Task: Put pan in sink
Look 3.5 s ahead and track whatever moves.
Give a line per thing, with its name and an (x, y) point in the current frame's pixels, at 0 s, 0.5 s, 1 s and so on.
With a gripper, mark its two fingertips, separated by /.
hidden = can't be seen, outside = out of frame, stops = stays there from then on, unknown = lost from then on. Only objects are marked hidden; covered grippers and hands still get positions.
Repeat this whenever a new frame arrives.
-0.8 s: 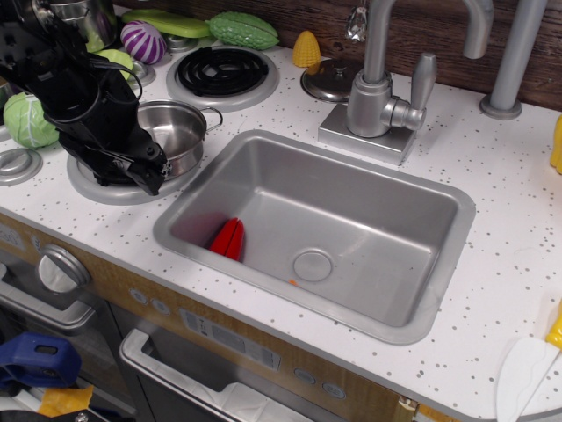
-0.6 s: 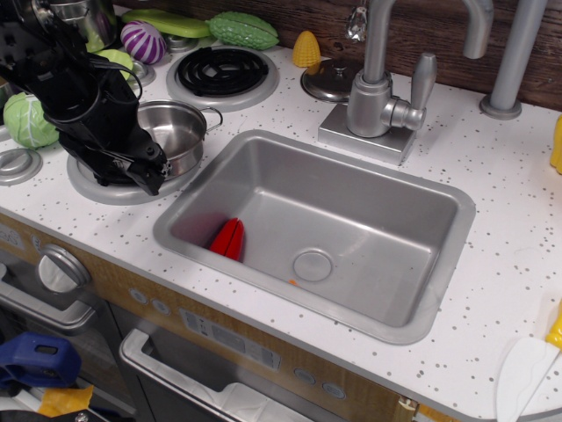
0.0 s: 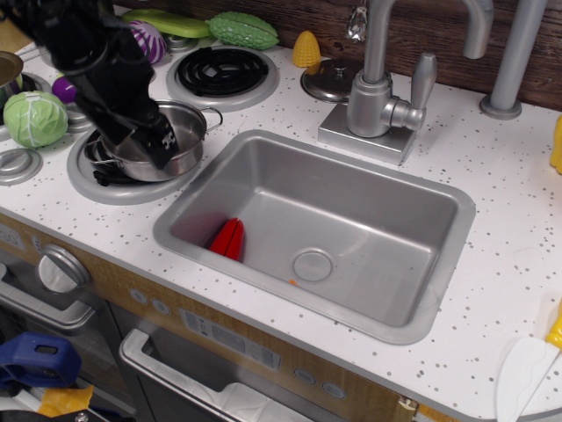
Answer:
small steel pan with two handles: (154, 141) (154, 141) (154, 141) (158, 142) (180, 147) (203, 152) (227, 168) (256, 198)
black robot gripper: (116, 143)/(156, 167) (154, 130)/(185, 158) (164, 153)/(195, 180) (167, 162)/(196, 188) (200, 169)/(221, 187) (232, 176)/(245, 186) (265, 192)/(273, 197) (297, 222)/(305, 226)

